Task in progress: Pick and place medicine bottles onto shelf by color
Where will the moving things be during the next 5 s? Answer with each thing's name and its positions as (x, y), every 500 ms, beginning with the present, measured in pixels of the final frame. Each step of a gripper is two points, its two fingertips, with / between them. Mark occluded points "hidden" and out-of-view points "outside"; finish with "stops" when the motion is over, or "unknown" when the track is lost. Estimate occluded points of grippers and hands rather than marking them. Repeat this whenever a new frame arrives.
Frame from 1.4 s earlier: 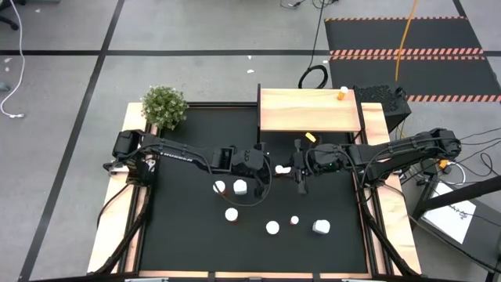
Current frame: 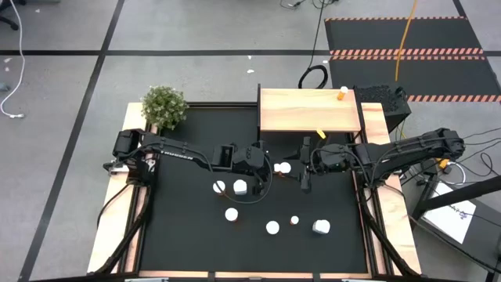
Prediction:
small orange pill bottle: (276, 170) (275, 170) (274, 171) (274, 171) (274, 171) (274, 171) (274, 171) (284, 156) (305, 129) (329, 105) (340, 103)
left gripper: (276, 167)/(276, 175) (275, 167)/(275, 175) (275, 167)/(275, 175) (275, 168)/(275, 175) (275, 168)/(275, 175) (274, 166)/(274, 177) (268, 163)/(268, 180) (255, 153)/(253, 173) (250, 149)/(248, 169) (251, 152)/(250, 173) (251, 154)/(250, 175)
right gripper: (283, 157)/(284, 177) (280, 159)/(281, 178) (277, 160)/(278, 179) (274, 162)/(275, 179) (273, 165)/(274, 177) (272, 167)/(273, 175) (272, 168)/(273, 175) (283, 153)/(283, 161) (304, 127)/(302, 134) (329, 103)/(324, 109) (340, 102)/(335, 108)

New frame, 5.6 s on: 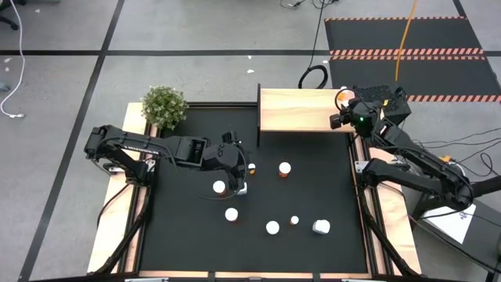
left gripper: (251, 154)/(250, 175) (251, 154)/(250, 175) (251, 154)/(250, 175) (251, 154)/(250, 175) (251, 154)/(250, 175) (251, 155)/(250, 175) (251, 155)/(250, 176) (251, 157)/(249, 177) (260, 162)/(258, 182) (250, 159)/(248, 179) (248, 154)/(247, 174)
right gripper: (344, 104)/(339, 110) (345, 107)/(340, 113) (345, 107)/(340, 114) (345, 107)/(340, 114) (346, 105)/(338, 115) (344, 107)/(335, 116) (337, 114)/(329, 120) (318, 138)/(316, 147) (302, 155)/(302, 164) (290, 161)/(290, 174) (282, 165)/(282, 179)

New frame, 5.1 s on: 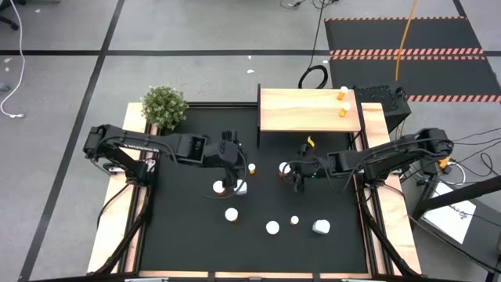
large orange pill bottle: (284, 170) (284, 170) (284, 170) (284, 170) (286, 164) (289, 151) (293, 137) (303, 116) (319, 93) (325, 89) (324, 90)
right gripper: (280, 165)/(280, 179) (278, 166)/(278, 179) (279, 166)/(279, 179) (279, 167)/(279, 178) (281, 161)/(281, 172) (286, 147)/(285, 158) (291, 134)/(289, 145) (303, 112)/(299, 123) (320, 90)/(313, 100) (325, 86)/(318, 95) (325, 88)/(317, 97)

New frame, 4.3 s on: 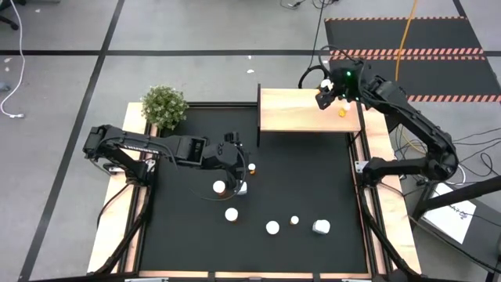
left gripper: (250, 154)/(249, 174) (250, 154)/(249, 174) (250, 154)/(249, 174) (250, 154)/(249, 174) (250, 155)/(249, 174) (250, 155)/(249, 175) (251, 163)/(248, 183) (252, 177)/(246, 196) (263, 203)/(256, 222) (272, 220)/(265, 239) (274, 222)/(267, 240)
right gripper: (326, 85)/(319, 95) (325, 87)/(318, 96) (325, 89)/(317, 98) (324, 90)/(316, 99) (325, 89)/(315, 100) (325, 88)/(314, 101) (325, 93)/(314, 106) (324, 102)/(313, 114) (314, 118)/(307, 130) (307, 130)/(302, 144) (306, 134)/(301, 149)

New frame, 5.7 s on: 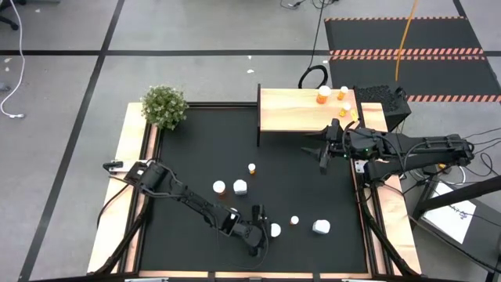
large orange pill bottle: (274, 231) (275, 230) (270, 215) (262, 191) (259, 175) (259, 175) (259, 175) (259, 175) (259, 175) (269, 169) (285, 150)
left gripper: (277, 226)/(272, 237) (277, 225)/(272, 236) (272, 211)/(268, 222) (264, 188)/(261, 200) (261, 172)/(258, 184) (261, 172)/(258, 184) (261, 171)/(258, 185) (261, 171)/(258, 186) (261, 170)/(258, 187) (259, 167)/(255, 188) (255, 164)/(251, 185)
right gripper: (306, 134)/(301, 149) (306, 134)/(301, 149) (300, 142)/(297, 159) (284, 149)/(286, 169) (268, 160)/(271, 180) (257, 166)/(259, 186) (256, 167)/(258, 185) (256, 169)/(258, 184) (257, 171)/(258, 183) (266, 166)/(267, 177) (283, 146)/(282, 158)

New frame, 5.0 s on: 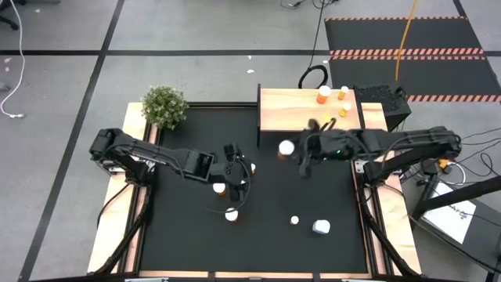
large orange pill bottle: (285, 150) (312, 118) (324, 100) (324, 106) stops
left gripper: (255, 164)/(251, 185) (259, 170)/(254, 190) (260, 169)/(256, 190) (260, 171)/(257, 191) (260, 171)/(257, 191) (260, 171)/(257, 191) (260, 171)/(257, 192) (260, 172)/(257, 192) (257, 172)/(253, 193) (252, 174)/(248, 194) (247, 175)/(242, 196)
right gripper: (283, 146)/(282, 158) (312, 114)/(308, 125) (325, 97)/(319, 107) (325, 103)/(319, 113) (326, 105)/(320, 115) (326, 106)/(320, 116) (327, 106)/(319, 117) (331, 103)/(321, 118) (327, 107)/(318, 122) (317, 115)/(310, 130) (307, 124)/(302, 138)

